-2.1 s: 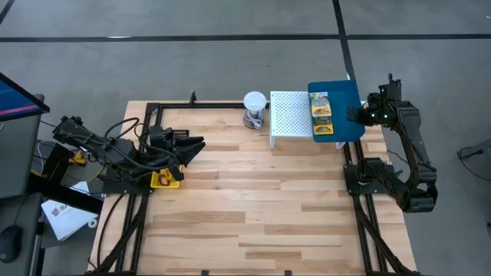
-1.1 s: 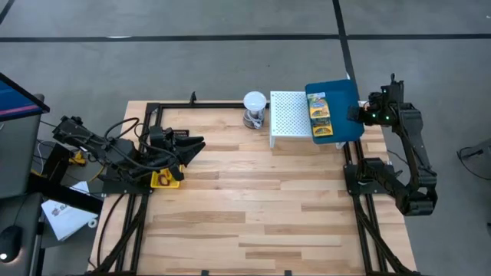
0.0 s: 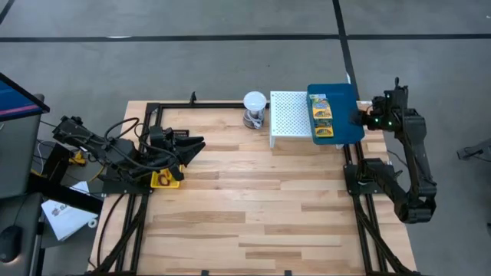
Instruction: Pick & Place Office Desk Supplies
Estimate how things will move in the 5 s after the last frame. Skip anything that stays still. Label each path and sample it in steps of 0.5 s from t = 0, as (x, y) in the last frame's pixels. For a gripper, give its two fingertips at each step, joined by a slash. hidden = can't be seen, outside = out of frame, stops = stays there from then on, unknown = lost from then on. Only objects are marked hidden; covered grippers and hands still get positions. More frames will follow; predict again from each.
robot's right gripper: (354, 118)/(360, 119) (352, 121)/(359, 123) (351, 123)/(357, 125) (351, 122)/(357, 124) (358, 112)/(365, 113) (362, 118)/(367, 118) (359, 139)/(360, 139) (350, 141)/(350, 141) (343, 152)/(343, 152) (342, 162)/(342, 162) (333, 153)/(333, 153)

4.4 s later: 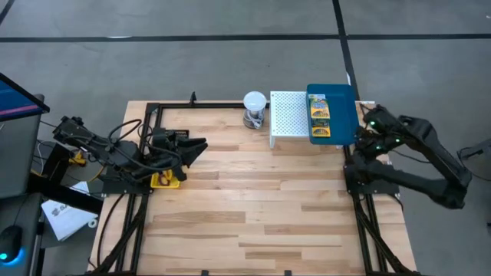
robot's left gripper: (206, 139)/(208, 143) (206, 138)/(208, 142) (206, 138)/(208, 142) (206, 138)/(208, 142) (206, 138)/(208, 142) (206, 138)/(208, 142) (206, 138)/(208, 142) (206, 138)/(208, 142) (210, 148)/(210, 153) (218, 215)/(220, 219) (208, 132)/(213, 133)
robot's right gripper: (345, 162)/(345, 162) (333, 154)/(333, 154) (333, 149)/(333, 149) (332, 145)/(332, 145) (332, 142)/(332, 142) (331, 142)/(331, 142) (329, 141)/(329, 141) (327, 141)/(327, 141) (325, 153)/(325, 152) (327, 145)/(327, 144) (325, 141)/(326, 140)

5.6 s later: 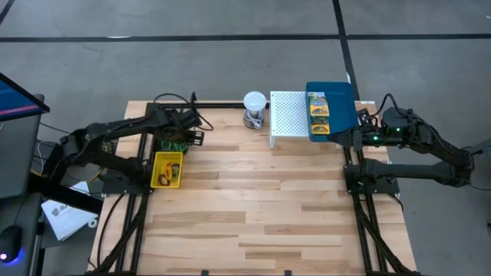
black basket with green bands: (172, 142) (172, 142) (173, 141) (185, 141) (207, 156) (208, 156) (208, 156) (210, 154) (220, 146) (235, 124) (256, 109)
robot's left gripper: (183, 138)/(190, 139) (182, 145)/(189, 145) (185, 145)/(191, 146) (207, 152)/(211, 153) (224, 176)/(227, 179) (209, 133)/(214, 136) (191, 135)/(196, 138) (195, 145)/(199, 148) (199, 147)/(199, 147) (219, 119)/(219, 119) (238, 108)/(238, 108)

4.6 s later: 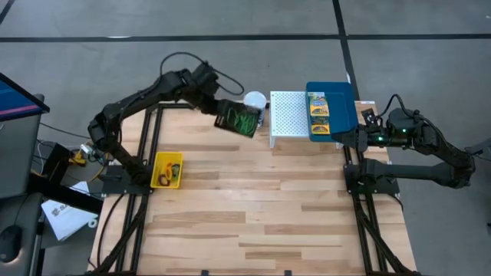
black basket with green bands: (238, 119) (259, 107) (254, 133) (252, 131) (250, 128) (250, 127) (251, 128) (252, 128) (253, 127) (259, 122) (279, 103)
robot's left gripper: (221, 116)/(221, 116) (241, 108)/(241, 108) (237, 128)/(237, 128) (229, 126)/(229, 126) (230, 122)/(230, 122) (233, 123)/(233, 123) (234, 125)/(234, 125) (236, 126)/(236, 126) (237, 128)/(237, 128) (223, 106)/(226, 107) (207, 102)/(210, 104)
robot's right gripper: (329, 137)/(330, 135) (329, 135)/(330, 132) (305, 140)/(305, 134) (282, 152)/(280, 142) (256, 161)/(256, 150) (247, 149)/(249, 139) (245, 148)/(247, 139) (248, 145)/(249, 140) (250, 143)/(250, 142) (254, 135)/(254, 135) (278, 120)/(278, 120)

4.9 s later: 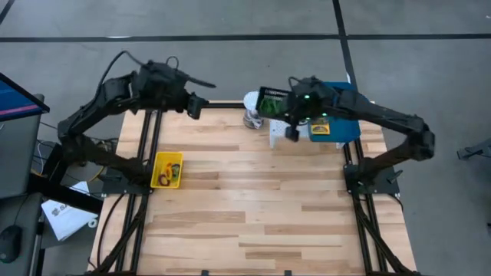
black basket with green bands: (278, 104) (284, 98) (283, 92) (283, 88) (286, 88) (288, 89) (288, 90) (288, 91) stops
robot's left gripper: (206, 100)/(209, 101) (226, 114)/(229, 116) (228, 112)/(231, 114) (227, 115)/(231, 117) stops
robot's right gripper: (274, 118)/(274, 118) (282, 109)/(282, 109) (283, 99)/(283, 99) (284, 98)/(284, 98) (286, 102)/(286, 102) (287, 101)/(287, 101) (287, 103)/(287, 102) (287, 103)/(287, 100) (285, 105)/(286, 102) (283, 102)/(284, 99) (288, 107)/(288, 104)

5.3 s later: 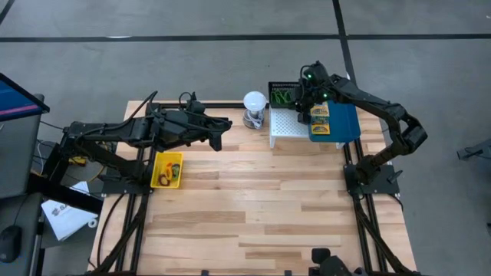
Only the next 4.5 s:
yellow basket with office supplies: (167, 169) (167, 169) (167, 169) (167, 169) (167, 169) (168, 169) (179, 169) (219, 171) (246, 173) (250, 174)
robot's left gripper: (228, 118)/(232, 121) (228, 118)/(232, 121) (228, 118)/(232, 121) (221, 146)/(225, 149) (176, 185)/(181, 185) (176, 182)/(181, 181) (185, 179)/(189, 179) (219, 183)/(220, 184) (246, 188)/(247, 190) (249, 176)/(250, 183)
robot's right gripper: (288, 109)/(288, 106) (288, 105)/(288, 102) (290, 104)/(290, 101) (294, 102)/(294, 99) (297, 109)/(298, 106) (294, 114)/(294, 112) (293, 118)/(293, 115) (293, 118)/(293, 115) (296, 144)/(295, 141) (292, 163)/(290, 160)

